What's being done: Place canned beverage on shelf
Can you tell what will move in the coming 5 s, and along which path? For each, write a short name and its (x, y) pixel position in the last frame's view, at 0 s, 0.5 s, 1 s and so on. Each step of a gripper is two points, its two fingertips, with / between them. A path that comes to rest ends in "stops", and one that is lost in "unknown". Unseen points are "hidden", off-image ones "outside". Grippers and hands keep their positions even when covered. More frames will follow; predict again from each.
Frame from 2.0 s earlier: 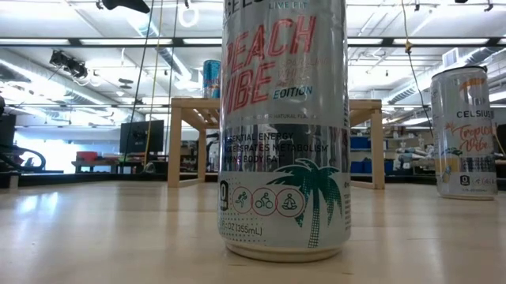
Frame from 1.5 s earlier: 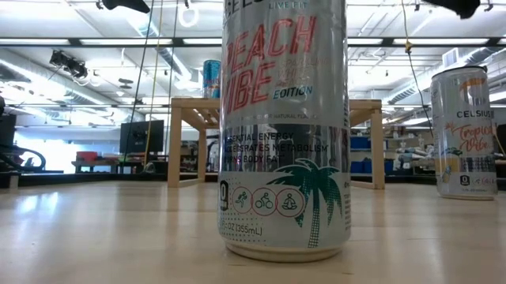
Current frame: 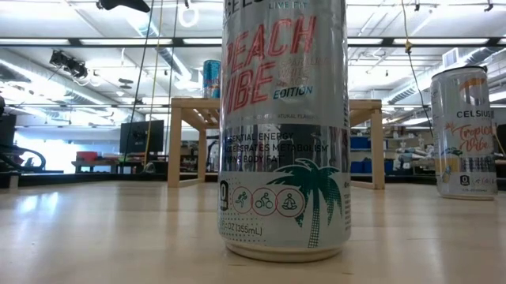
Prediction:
silver Celsius Tropical Vibe can: (464, 133) (464, 133) (464, 133) (464, 133) (466, 131) (468, 129) (459, 113) (408, 53) (360, 47) (341, 54) hidden
robot's left gripper: (148, 10)/outside (158, 1)/outside (158, 1)/outside (157, 2)/outside (157, 2)/outside (157, 2)/outside (157, 2)/outside (151, 8)/outside (145, 13)/outside (144, 13)/outside (140, 11)/outside
robot's right gripper: outside outside outside/(453, 22) (483, 47)/(443, 80) (481, 63)/(437, 93) (481, 89)/(441, 108) (469, 73)/(440, 92) (412, 16)/(394, 35) (363, 19)/(355, 32) (343, 30)/(338, 41) (332, 40)/(329, 50)

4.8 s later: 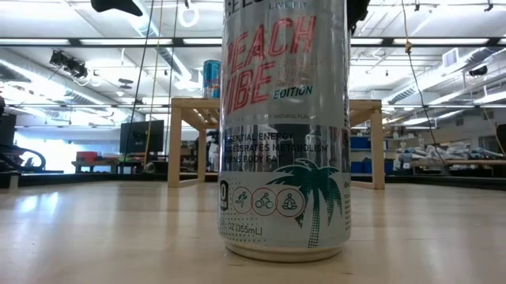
robot's right gripper: (336, 38)/(333, 49) (330, 51)/(328, 61) (329, 61)/(328, 70) (329, 62)/(327, 72) (327, 64)/(325, 72) (328, 62)/(326, 70) (327, 55)/(324, 63) (326, 55)/(324, 62) (323, 34)/(322, 42) (318, 36)/(328, 45) (315, 37)/(328, 45)

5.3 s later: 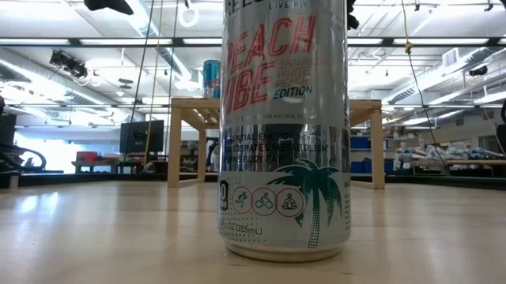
robot's right gripper: (313, 33)/(324, 43) (319, 42)/(334, 51) (319, 48)/(336, 55) (323, 50)/(341, 55) (322, 49)/(340, 55) (321, 53)/(339, 59) (322, 53)/(336, 59) (324, 53)/(336, 60) (325, 52)/(332, 60) stops

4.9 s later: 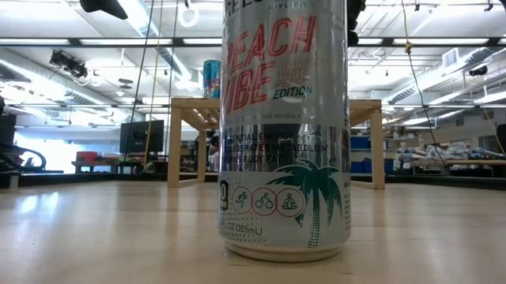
robot's left gripper: (125, 17)/outside (125, 17)/outside (125, 17)/outside (130, 14)/outside (146, 3)/outside (148, 1)/outside (135, 12)/outside (132, 14)/outside (122, 21)/outside stops
robot's right gripper: (323, 50)/(330, 60) (323, 50)/(331, 61) (324, 44)/(332, 56) (331, 20)/(338, 35) outside/(334, 1) outside outside/(294, 10) (261, 29)/(287, 42) (230, 2)/(260, 29) (269, 53)/(290, 58) (241, 9)/(251, 41)

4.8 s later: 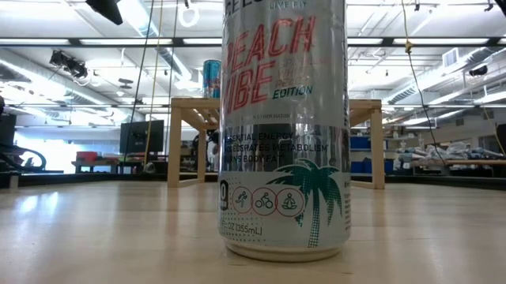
blue and silver can: hidden hidden hidden hidden hidden hidden hidden hidden (232, 73) (229, 66) (226, 55)
robot's right gripper: (266, 61)/(285, 67) outside outside outside/(296, 13) (290, 27)/(283, 60) (275, 64)/(272, 92) (264, 88)/(263, 111) (256, 78)/(258, 98) (237, 42)/(241, 67) (225, 6)/(231, 28) outside/(232, 8)

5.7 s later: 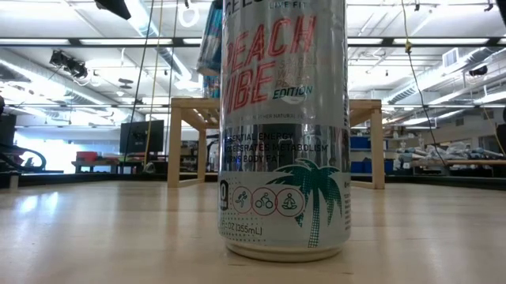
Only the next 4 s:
blue and silver can: (221, 39) (218, 56) (216, 64) (216, 65) (215, 63) (216, 62) stops
robot's left gripper: (128, 17)/outside (129, 16)/outside (130, 16)/outside (130, 15)/outside (130, 16)/outside (130, 16)/outside (130, 16)/outside (136, 11)/outside (170, 14)/outside
robot's right gripper: (222, 1)/(226, 19) (219, 12)/(224, 28) (215, 32)/(221, 46) (214, 27)/(219, 43) (212, 26)/(218, 42) (211, 25)/(218, 40) (208, 15)/(215, 30) outside/(220, 3) outside

